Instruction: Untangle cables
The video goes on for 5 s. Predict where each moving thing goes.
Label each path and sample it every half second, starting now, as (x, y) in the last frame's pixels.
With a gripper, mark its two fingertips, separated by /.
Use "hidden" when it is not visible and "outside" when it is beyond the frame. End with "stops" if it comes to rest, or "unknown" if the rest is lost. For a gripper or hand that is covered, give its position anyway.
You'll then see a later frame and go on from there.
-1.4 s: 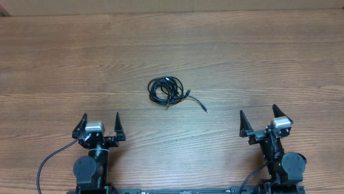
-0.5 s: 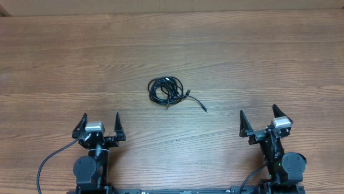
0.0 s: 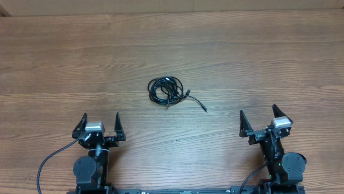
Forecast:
robot's left gripper: (88, 115)/(117, 113) (88, 115)/(117, 113) (88, 115)/(117, 113) (88, 115)/(117, 113) (88, 115)/(117, 113) (88, 115)/(117, 113) (88, 115)/(117, 113) (88, 115)/(117, 113) (88, 115)/(117, 113) (112, 108)/(132, 115) (115, 95)/(138, 91)
robot's right gripper: (243, 111)/(272, 105) (243, 111)/(272, 105) (243, 111)/(272, 105) (243, 111)/(272, 105) (243, 111)/(272, 105) (231, 129)/(257, 106) (247, 112)/(281, 91) (215, 84)/(222, 73) (179, 104)/(206, 104) (168, 96)/(190, 98) (172, 82)/(192, 85)

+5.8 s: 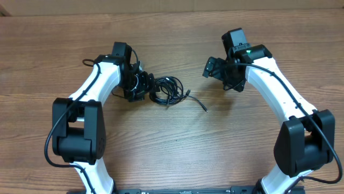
short black cable: (170, 92) (170, 92) (170, 92) (171, 93) (172, 95) (166, 65) (169, 72) (171, 86) (179, 96) (191, 103) (197, 106)
long black cable with silver plug: (166, 91) (166, 91) (166, 91) (166, 91) (167, 92) (152, 77) (152, 74) (152, 76) (150, 78) stops
robot's left gripper: (145, 98)/(159, 90) (147, 93)/(155, 89) (146, 93)/(154, 89) (149, 94)/(157, 91) (153, 94)/(153, 94) (166, 42)/(166, 42) (165, 39)/(165, 39) (134, 81)/(143, 77) (158, 84)/(179, 81) (184, 97)/(207, 99) (201, 109)/(221, 120)
robot's right gripper: (206, 74)/(229, 84) (205, 74)/(229, 84) (205, 74)/(229, 84) (205, 74)/(228, 84) (205, 74)/(228, 84) (205, 74)/(228, 84) (205, 74)/(228, 84) (205, 74)/(228, 84) (198, 82)/(218, 95) (239, 73)/(255, 91) (260, 70)/(274, 90)

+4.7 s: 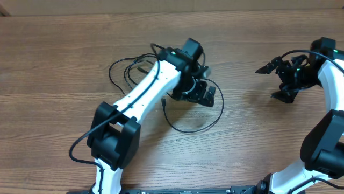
short black cable: (195, 106) (198, 107) (198, 107) (211, 96) (230, 61) (227, 47) (197, 53) (212, 58) (210, 75) (205, 89) (191, 88)
long black cable with silver plug: (148, 78) (148, 78) (148, 78) (148, 78) (155, 80) stops
robot's left gripper: (189, 100)/(212, 105) (202, 115)/(218, 123) (208, 124)/(218, 130) (219, 115)/(219, 116) (241, 55)/(241, 55) (225, 21)/(225, 21) (205, 27)/(205, 27) (218, 29)/(218, 29) (189, 32)/(189, 32) (136, 47)/(157, 42) (129, 48)/(156, 36)
robot's right gripper: (258, 73)/(271, 94) (262, 64)/(275, 84) (263, 62)/(276, 81) (263, 62)/(276, 81) (263, 62)/(276, 81) (261, 60)/(270, 82) (236, 68)/(244, 74) (218, 65)/(227, 56) (202, 64)/(202, 64) (197, 65)/(197, 65) (180, 69)/(180, 69)

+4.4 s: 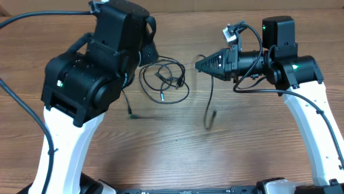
short black cable: (207, 89) (194, 88) (180, 87) (167, 86) (172, 84) (173, 62) (140, 42) (106, 23) (103, 21) (101, 27) (96, 35)
robot's left gripper: (130, 44)/(146, 38) (142, 50)/(165, 46) (149, 55)/(168, 36) (156, 54)/(168, 39) (168, 40)/(172, 34) (168, 15)/(168, 15) outside outside outside (13, 25)/(17, 19) (44, 52)/(56, 41)
robot's right gripper: (197, 67)/(197, 67) (190, 61)/(190, 61) (161, 70)/(161, 70) (159, 55)/(159, 55) (159, 55)/(159, 55) (163, 65)/(168, 65) (206, 66)/(226, 77) (221, 64)/(246, 74) stops

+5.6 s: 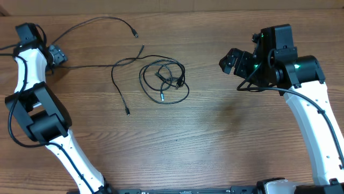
short black cable: (89, 44) (57, 41) (54, 46) (59, 52) (63, 52) (63, 52) (67, 49) (71, 44) stops
long black cable with silver plug: (157, 80) (153, 81) (152, 81) (151, 81) (150, 81) (153, 81) (147, 79) (137, 77) (139, 79) (141, 85) (139, 91)
robot's left gripper: (46, 69)/(62, 59) (21, 49)/(21, 49) (34, 68)/(49, 51) (66, 84)/(77, 66) (104, 65)/(122, 49) (139, 70)/(151, 56) (133, 52)/(133, 51) (116, 26)/(116, 26) (144, 55)/(144, 55) (139, 83)/(139, 83) (104, 79)/(126, 68)

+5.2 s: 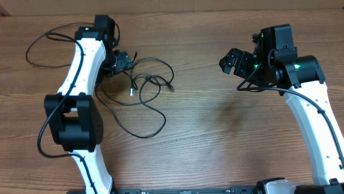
short black cable: (71, 44) (71, 44) (71, 44) (71, 44) (71, 44) (71, 44) (72, 42) (74, 37) stops
long black cable with silver plug: (139, 94) (148, 95) (160, 97) stops
robot's left gripper: (104, 81)/(127, 70) (178, 85)/(178, 85) (112, 46)/(137, 34) (75, 63)/(85, 44) (81, 55)/(81, 55) (79, 62)/(79, 62) (76, 63)/(76, 63) (55, 56)/(55, 56) (48, 59)/(48, 59) (108, 60)/(108, 60) (90, 96)/(93, 94)

